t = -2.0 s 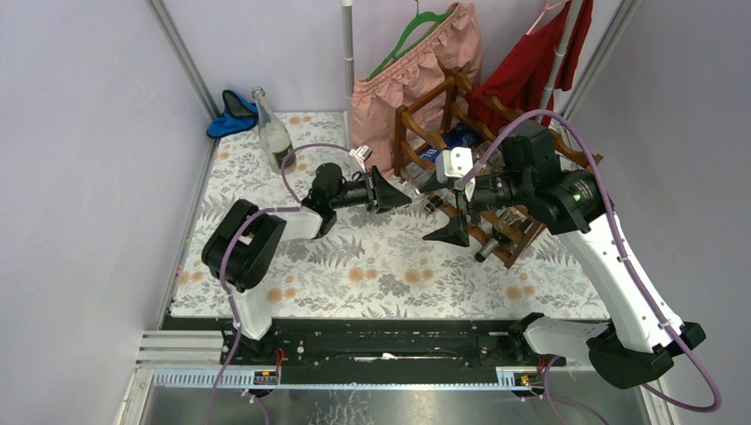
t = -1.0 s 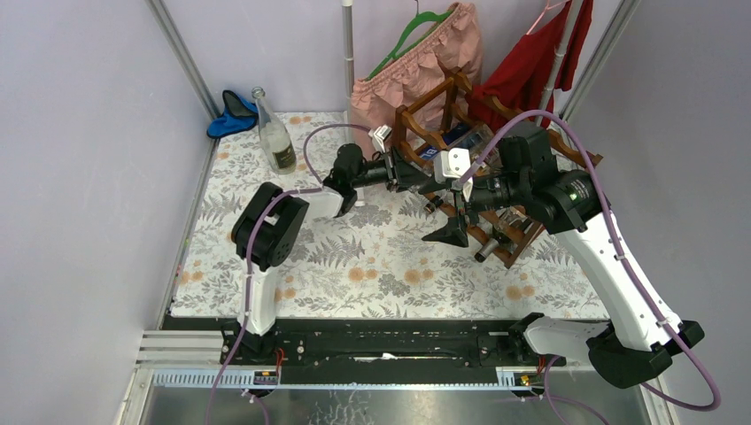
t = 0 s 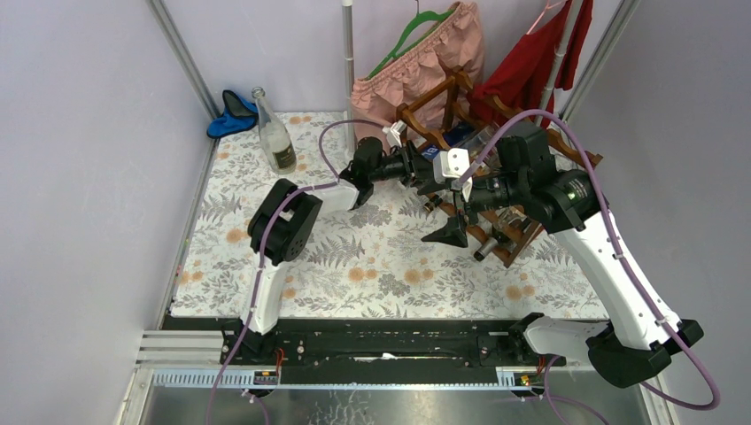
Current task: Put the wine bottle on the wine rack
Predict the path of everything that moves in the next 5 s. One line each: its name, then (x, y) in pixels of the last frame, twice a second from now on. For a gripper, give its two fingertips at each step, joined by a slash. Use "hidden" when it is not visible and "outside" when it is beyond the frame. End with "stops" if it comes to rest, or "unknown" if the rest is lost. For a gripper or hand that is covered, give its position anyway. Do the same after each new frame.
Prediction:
robot's left gripper: (442, 173)/(446, 169) (443, 174)/(448, 170) (443, 175)/(448, 172) (446, 177)/(451, 175) (447, 176)/(453, 175) (446, 174)/(453, 174) (443, 174)/(449, 173) (443, 172)/(449, 170) (445, 168)/(451, 166) (451, 168)/(456, 165) (456, 164)/(463, 162)

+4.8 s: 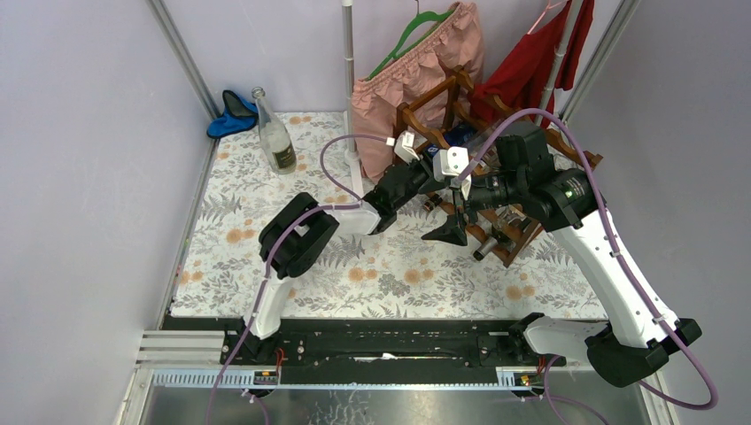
robot's left gripper: (456, 164)/(462, 162) (455, 164)/(463, 163) (456, 165)/(464, 165) (454, 163)/(463, 165) (453, 162)/(462, 165) (447, 161)/(461, 166) (441, 157)/(462, 163) (425, 159)/(448, 165) (370, 181)/(401, 190) (279, 165)/(311, 160) (249, 156)/(276, 144)
robot's right gripper: (421, 236)/(419, 193) (421, 236)/(419, 193) (423, 237)/(420, 193) (424, 238)/(421, 194) (424, 239)/(421, 194) (425, 239)/(422, 195) (425, 239)/(422, 195) (425, 240)/(422, 196) (426, 245)/(423, 202) (419, 265)/(413, 228) (416, 270)/(411, 235)

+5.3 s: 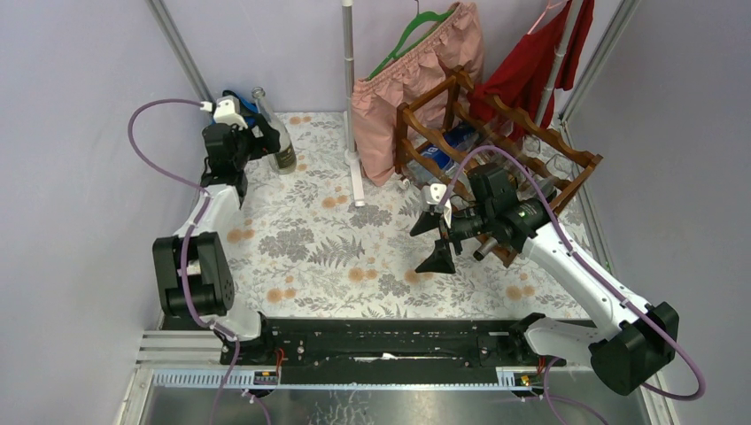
clear wine bottle with dark label: (275, 136) (275, 136) (285, 162) (324, 215) (371, 261) (379, 254) (391, 254) (397, 259) (400, 270) (399, 278) (393, 271)
robot's left gripper: (246, 135)/(276, 128) (252, 107)/(275, 103) (264, 118)/(277, 118) (313, 182)/(323, 184) (361, 221)/(368, 223) (362, 218)/(370, 219) (371, 219)/(378, 219) (359, 216)/(375, 217) (325, 228)/(352, 234) (336, 258)/(351, 252) (346, 265)/(355, 261)
robot's right gripper: (415, 270)/(411, 235) (415, 270)/(411, 235) (415, 270)/(411, 235) (408, 272)/(407, 240) (392, 273)/(392, 244) (385, 273)/(388, 248) (382, 280)/(386, 255) (390, 284)/(391, 259) (403, 292)/(400, 265) (409, 299)/(398, 270) (402, 287)/(391, 257)

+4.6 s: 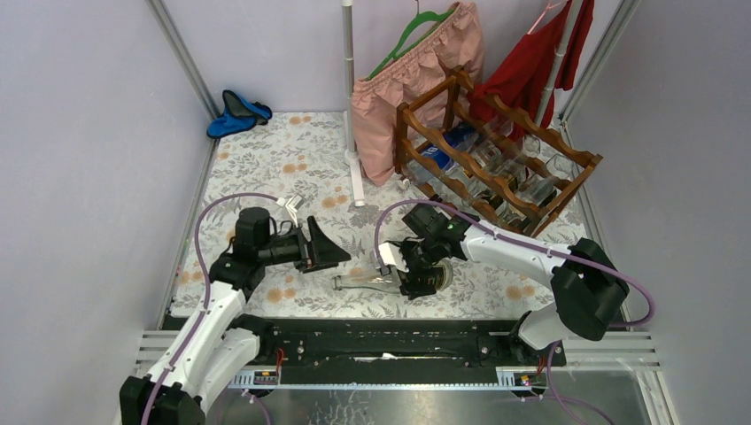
robot's left gripper: (340, 263)/(353, 257) (349, 270)/(358, 266) (352, 288)/(361, 281) (357, 306)/(367, 300) (358, 307)/(367, 302) (359, 311)/(368, 305) (360, 312)/(368, 307) (361, 308)/(366, 305) (363, 307)/(367, 304) stops
robot's right gripper: (409, 298)/(399, 268) (400, 285)/(390, 255) (406, 289)/(390, 260) (405, 283)/(387, 255) (404, 282)/(385, 255) (405, 281)/(385, 255) (405, 282)/(385, 255) (406, 281)/(387, 254) (408, 281)/(390, 253) (411, 284)/(394, 256) (404, 282)/(389, 249)

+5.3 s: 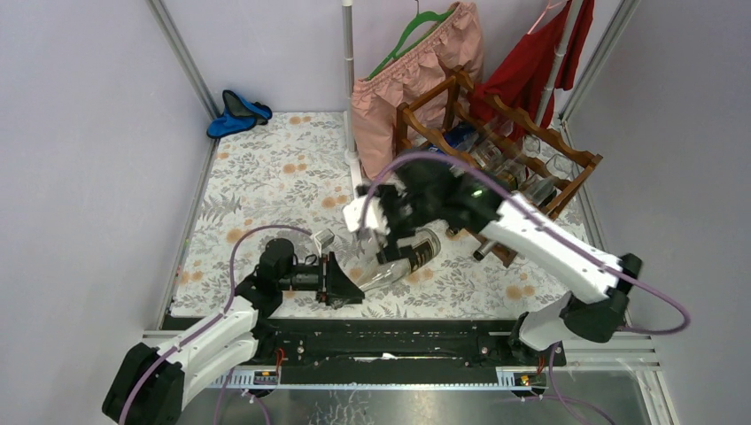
clear wine bottle with dark label: (395, 264) (392, 217) (404, 186) (396, 181) (394, 176) (395, 170) (400, 164) (407, 157) (410, 154) (414, 154) (422, 152)
robot's left gripper: (365, 300)/(368, 296) (368, 256)/(371, 252) (377, 225)/(379, 221) (371, 219)/(373, 215) (369, 209)/(371, 205) (372, 203)/(374, 199) (377, 196)/(378, 191) (381, 189)/(381, 184) (382, 186)/(382, 181) (388, 189)/(388, 185) (396, 189)/(397, 184)
robot's right gripper: (378, 253)/(366, 212) (417, 217)/(419, 170) (429, 179)/(447, 140) (433, 172)/(452, 136) (434, 174)/(454, 139) (437, 175)/(457, 140) (441, 172)/(463, 143) (455, 161)/(467, 146) (455, 161)/(460, 156) (455, 166)/(459, 160) (455, 169)/(459, 164)

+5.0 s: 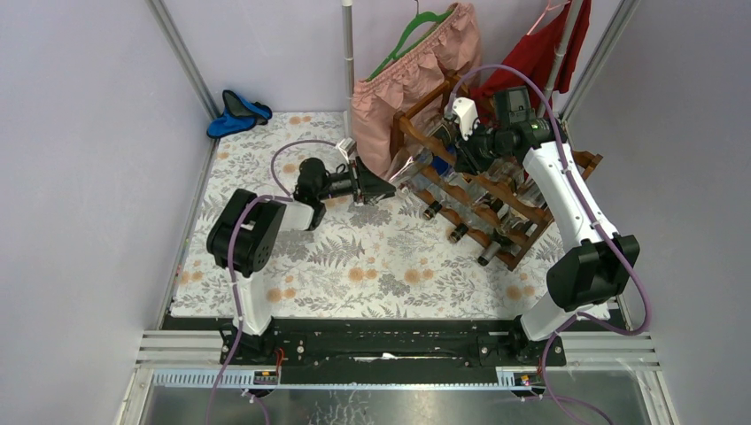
clear wine bottle with dark label: (422, 151) (428, 148) (433, 144) (438, 140) (442, 138) (445, 137) (446, 137) stops
robot's left gripper: (397, 188)/(398, 184) (403, 182)/(405, 178) (411, 175)/(412, 170) (415, 171)/(416, 166) (417, 169)/(419, 164) (420, 166)/(421, 161) (422, 167)/(424, 162) stops

